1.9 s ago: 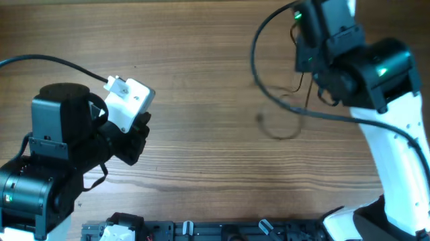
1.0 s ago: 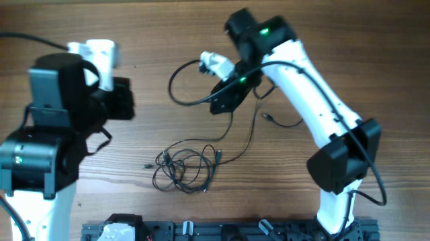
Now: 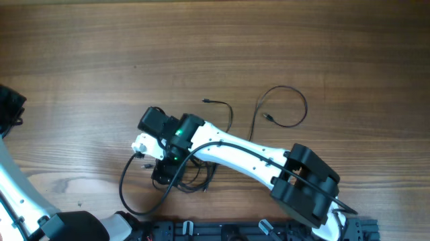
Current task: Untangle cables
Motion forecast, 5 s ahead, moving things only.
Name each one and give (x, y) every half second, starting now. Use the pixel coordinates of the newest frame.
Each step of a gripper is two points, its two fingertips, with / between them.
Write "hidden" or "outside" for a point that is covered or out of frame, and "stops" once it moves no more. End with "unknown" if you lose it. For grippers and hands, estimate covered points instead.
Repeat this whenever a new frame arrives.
black cable with small plugs: (193, 156) (195, 152) (196, 140) (195, 122) (194, 107) (191, 104) (182, 88) (159, 81) (164, 102) (168, 119) (168, 120)
thick black USB cable: (189, 172) (191, 173) (193, 154) (194, 120) (195, 94) (196, 99) (203, 101) (207, 80) (201, 103) (196, 122) (196, 122)
thin black cable with silver plug: (249, 133) (244, 138) (240, 138) (237, 134) (235, 131) (236, 132) (236, 123) (224, 95) (220, 104) (216, 110) (216, 111)
robot's left gripper: (16, 106)/(16, 106) (18, 105)/(18, 105) (35, 94)/(36, 93) (136, 90)/(137, 90) (178, 88)/(183, 96) (176, 77)/(183, 86) (138, 66)/(139, 66) (52, 84)/(52, 84) (72, 78)/(72, 78) (129, 82)/(135, 82) (119, 80)/(128, 79)
robot's right gripper: (161, 182)/(169, 156) (178, 170)/(178, 170) (174, 94)/(174, 94) (185, 74)/(185, 74) (192, 77)/(192, 76) (191, 80)/(191, 79) (220, 82)/(220, 82) (348, 60)/(349, 60) (305, 39)/(305, 39) (271, 60)/(293, 55) (192, 130)/(203, 117)

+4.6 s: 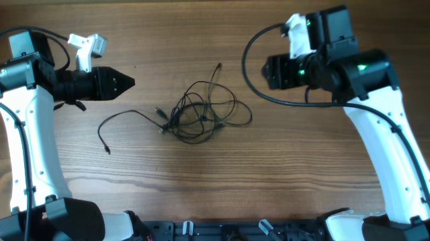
black cable with small plugs: (168, 120) (168, 120) (168, 120) (168, 120) (174, 122) (180, 123) (182, 117) (184, 105) (189, 93) (162, 94) (127, 98)
thick black USB cable: (196, 122) (196, 122) (195, 123) (195, 123) (193, 117) (192, 111) (195, 96) (199, 82) (202, 78) (191, 93) (175, 112)
thin black cable with silver plug: (216, 110) (216, 111) (215, 111) (215, 112) (212, 114) (209, 116) (202, 109) (197, 100) (200, 97) (206, 113) (213, 132)
robot's left gripper: (129, 82)/(134, 82) (119, 80)/(128, 80) (119, 83)/(128, 82) (119, 83)/(128, 82) (119, 82)/(128, 82) (140, 85)/(149, 85) (165, 77)/(169, 78) (163, 64)/(173, 69) (194, 51)/(200, 59) (157, 53)/(157, 53) (57, 74)/(57, 74)
robot's right gripper: (263, 71)/(287, 67) (183, 137)/(194, 122) (162, 122)/(174, 113) (162, 121)/(179, 112) (171, 125)/(172, 124) (186, 114)/(186, 114) (187, 91)/(187, 91) (199, 56)/(199, 55) (202, 66)/(203, 66) (237, 57)/(237, 57) (345, 53)/(348, 54)

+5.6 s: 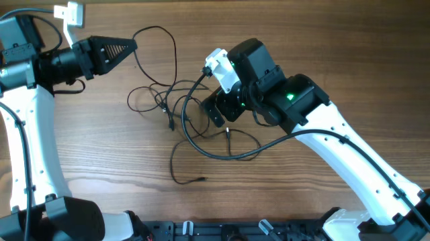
black cable with small plugs: (158, 80) (130, 91) (97, 94) (91, 110) (123, 87) (149, 67) (155, 66) (217, 62) (333, 58) (355, 57) (382, 85)
thick black USB cable: (185, 104) (190, 118) (190, 118) (187, 120) (188, 119) (189, 116) (189, 114) (199, 106) (218, 92) (221, 98) (221, 98)
robot's left gripper: (136, 44)/(136, 44) (88, 65)/(88, 65) (37, 47)/(37, 47) outside (115, 17)/(115, 17) (116, 37)/(116, 37) (121, 43)/(121, 43) (93, 38)/(121, 38) (85, 54)/(114, 44) (87, 59)/(116, 49) (90, 63)/(117, 53)
robot's right gripper: (202, 107)/(228, 81) (190, 104)/(209, 76) (183, 105)/(204, 82) (176, 110)/(197, 95) (151, 108)/(168, 80) (134, 56)/(160, 28) (142, 34)/(143, 33) (200, 31)/(200, 31) outside outside (416, 64)/(416, 64)

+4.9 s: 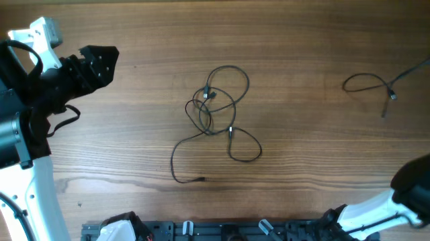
black cable with small plugs: (386, 84) (370, 87) (357, 90) (361, 86) (362, 87) (360, 93) (368, 105) (403, 136) (405, 127) stops
robot's left gripper: (89, 61)/(116, 51) (92, 68)/(119, 57) (91, 68)/(119, 57) (92, 69)/(119, 57) (92, 69)/(119, 57) (92, 69)/(119, 57) (93, 72)/(120, 59) (95, 76)/(122, 64) (96, 79)/(122, 66) (91, 79)/(123, 68) (71, 83)/(105, 70)
robot's right gripper: outside (391, 68)/(403, 97) (328, 71)/(328, 71) (329, 82)/(329, 82) (305, 63)/(323, 74) (303, 85)/(325, 89) (329, 89)/(329, 89) (407, 89)/(417, 107) (415, 76)/outside (278, 81)/(305, 77) (214, 129)/(226, 117)

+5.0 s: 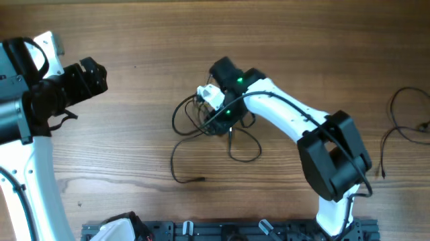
thick black USB cable: (221, 98) (221, 99) (221, 100) (232, 77) (329, 80) (314, 87) (310, 87) (309, 88) (370, 33) (423, 71) hidden
robot's left gripper: (71, 84)/(105, 70) (72, 85)/(105, 72) (72, 85)/(106, 72) (72, 86)/(106, 72) (74, 89)/(107, 75) (75, 92)/(108, 78) (78, 94)/(111, 80) (79, 96)/(112, 82) stops
robot's right gripper: (211, 131)/(223, 119) (199, 127)/(206, 120) (197, 123)/(201, 120) (242, 51)/(242, 50) outside (314, 87)/(314, 87) (311, 85)/(340, 87) (317, 104)/(318, 104) (390, 23)/(391, 23) outside outside

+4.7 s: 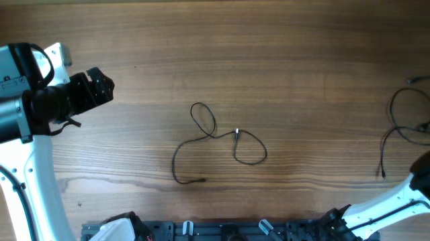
thick black USB cable: (422, 80) hidden hidden (427, 120) (427, 120) (427, 120) (427, 120) hidden hidden (427, 120) (427, 120)
thin black cable with silver plug: (216, 143) (216, 143) (216, 143) (216, 143) (214, 145) (212, 150) (212, 151) (275, 112) (338, 73) (425, 84) (420, 94)
robot's left gripper: (80, 98)/(113, 84) (80, 98)/(113, 84) (80, 99)/(114, 85) (78, 95)/(114, 85) (78, 95)/(114, 85) (78, 96)/(114, 85) (80, 96)/(116, 86) (81, 96)/(116, 86) (81, 96)/(116, 86) (82, 99)/(117, 88) (83, 103)/(119, 92)
robot's right gripper: outside outside (278, 86)/(307, 87) (191, 119)/(207, 94) (203, 135)/(230, 124) (199, 146)/(220, 128) (191, 146)/(218, 138) (215, 139)/(217, 139) (265, 44)/(265, 44) outside outside

